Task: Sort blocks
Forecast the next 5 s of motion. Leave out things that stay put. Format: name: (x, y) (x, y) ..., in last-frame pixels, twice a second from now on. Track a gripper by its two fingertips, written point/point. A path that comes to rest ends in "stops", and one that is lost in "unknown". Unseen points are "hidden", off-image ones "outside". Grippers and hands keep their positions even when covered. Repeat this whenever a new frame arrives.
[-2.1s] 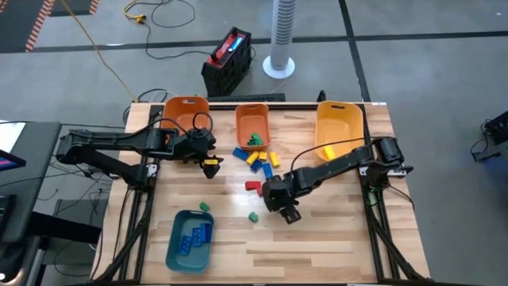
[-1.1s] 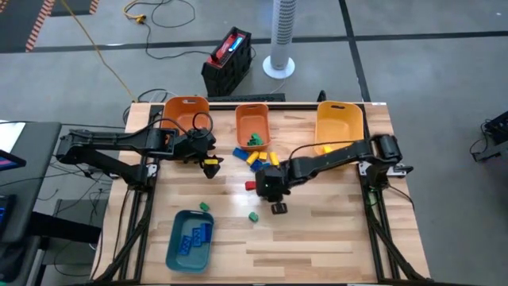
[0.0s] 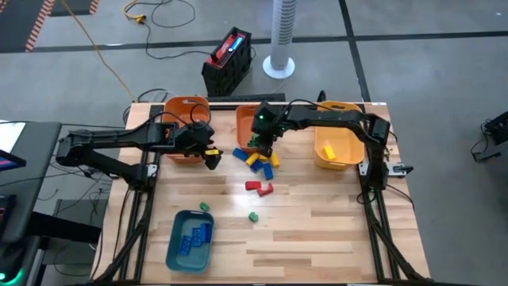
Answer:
yellow block: (275, 159) (275, 159) (275, 159) hidden hidden hidden hidden (324, 135) hidden hidden hidden
robot's left gripper: (215, 143)/(223, 152) (215, 145)/(223, 154) (214, 149)/(222, 159) (215, 152)/(222, 162) stops
robot's right gripper: (256, 145)/(257, 140) (258, 146)/(261, 136) (274, 156)/(282, 149) (270, 161)/(279, 155) (275, 164)/(281, 158) (288, 158)/(290, 155) (326, 136)/(330, 133) (322, 143)/(327, 140) (314, 134)/(323, 128) (274, 163)/(283, 157) (264, 175)/(274, 168)

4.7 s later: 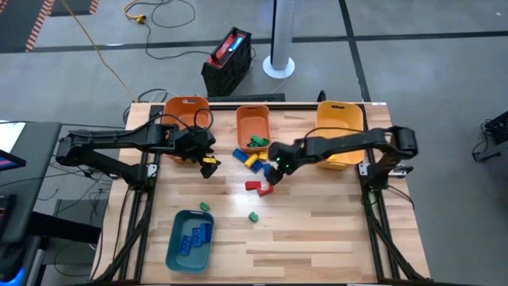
blue block: (268, 171) (268, 171) (269, 171) (269, 171) (262, 159) (251, 145) (243, 146) (242, 149) (241, 150) (240, 152) (238, 154)
robot's left gripper: (214, 152)/(221, 163) (214, 155)/(220, 166) (214, 156)/(220, 167) (215, 156)/(220, 167) (220, 157)/(225, 168) (240, 156)/(242, 168) (243, 152)/(245, 165) (245, 153)/(246, 166) (247, 151)/(246, 165) (247, 154)/(247, 161) (246, 156)/(246, 163)
robot's right gripper: (269, 175)/(278, 169) (262, 175)/(271, 167) (263, 171)/(272, 164) (265, 174)/(272, 167) (267, 171)/(270, 167) (249, 143)/(251, 138) (242, 154)/(243, 148) (242, 156)/(243, 149) (241, 158)/(241, 151) stops

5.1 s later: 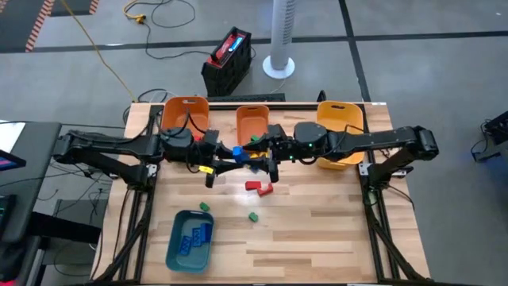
blue block: (238, 154) (216, 186) (195, 217) (191, 224) stops
robot's left gripper: (242, 158)/(242, 165) (186, 203)/(185, 207) (180, 224)/(181, 230) (187, 229)/(190, 235) (195, 222)/(198, 227) (201, 200)/(204, 205) (207, 195)/(203, 203) (207, 201)/(201, 208) (207, 204)/(201, 211) (208, 205)/(206, 208) (226, 182)/(224, 187)
robot's right gripper: (242, 159)/(244, 147) (259, 152)/(265, 141) (251, 165)/(256, 155) (250, 167)/(255, 158) (249, 168)/(254, 158) (248, 168)/(253, 159) (248, 172)/(253, 162) (249, 176)/(253, 166) (249, 176)/(253, 166) (249, 176)/(253, 166) (250, 181)/(252, 168)

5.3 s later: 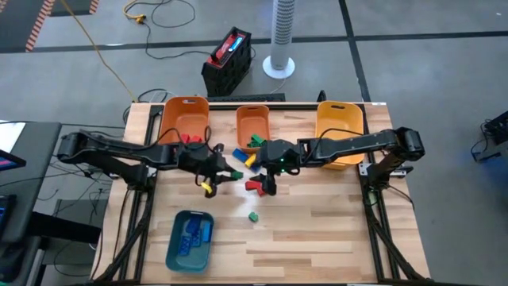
green block: (237, 175) (239, 173) (242, 171) (245, 167) (249, 154) (253, 143) (255, 140) (256, 141) (256, 141) (256, 141) hidden
robot's left gripper: (238, 175)/(238, 180) (244, 169)/(243, 174) (245, 167)/(245, 173) (243, 168)/(243, 174) (233, 170)/(235, 182) (231, 170)/(234, 180) (230, 170)/(233, 179) (227, 170)/(230, 180) (225, 169)/(228, 179) (218, 168)/(222, 178) (223, 166)/(225, 177)
robot's right gripper: (250, 180)/(252, 166) (244, 177)/(245, 163) (243, 175)/(244, 163) (245, 174)/(246, 170) (248, 166)/(249, 162) (254, 146)/(257, 143) (256, 146)/(262, 140) (259, 178)/(260, 165) (266, 198)/(264, 186) (267, 196)/(266, 193) (249, 175)/(249, 173)

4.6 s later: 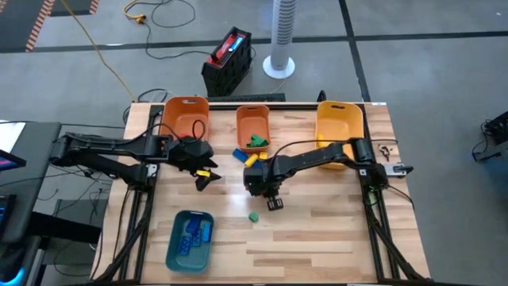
red arch block: hidden hidden hidden (236, 164) (230, 164) (219, 161) (204, 155) (189, 149) hidden hidden hidden
robot's left gripper: (218, 168)/(221, 178) (227, 163)/(229, 174) (234, 154)/(235, 169) (241, 159)/(241, 171) (237, 163)/(237, 170) (204, 136)/(208, 140) (189, 146)/(194, 150) (191, 136)/(200, 143) (203, 138)/(211, 148) (204, 148)/(211, 158) (202, 153)/(208, 164)
robot's right gripper: (266, 194)/(266, 192) (244, 170)/(244, 168) (239, 169)/(239, 167) (238, 170)/(238, 168) (241, 170)/(241, 161) (249, 164)/(251, 151) (253, 175)/(254, 161) (262, 211)/(260, 197) (255, 222)/(255, 209) (254, 224)/(255, 211) (252, 219)/(253, 209)

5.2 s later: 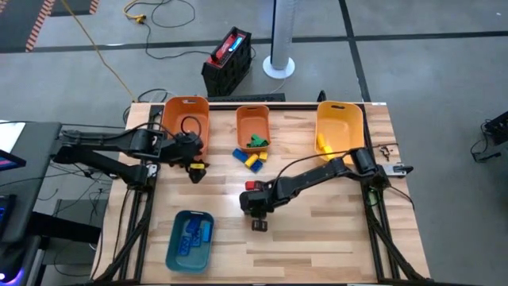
robot's left gripper: (203, 154)/(210, 165) (203, 166)/(207, 177) (206, 171)/(209, 184) (205, 172)/(209, 184) (204, 172)/(208, 184) (203, 172)/(207, 185) (202, 172)/(205, 185) (202, 167)/(206, 180) (202, 162)/(207, 175) (202, 159)/(208, 171) (203, 158)/(208, 170)
robot's right gripper: (251, 213)/(252, 208) (254, 211)/(255, 206) (254, 235)/(251, 218) (253, 239)/(250, 221) (251, 238)/(249, 221) (250, 231)/(248, 223) (249, 224)/(248, 217) (242, 206)/(241, 199) (243, 151)/(244, 144) (251, 131)/(254, 124) (252, 139)/(253, 128)

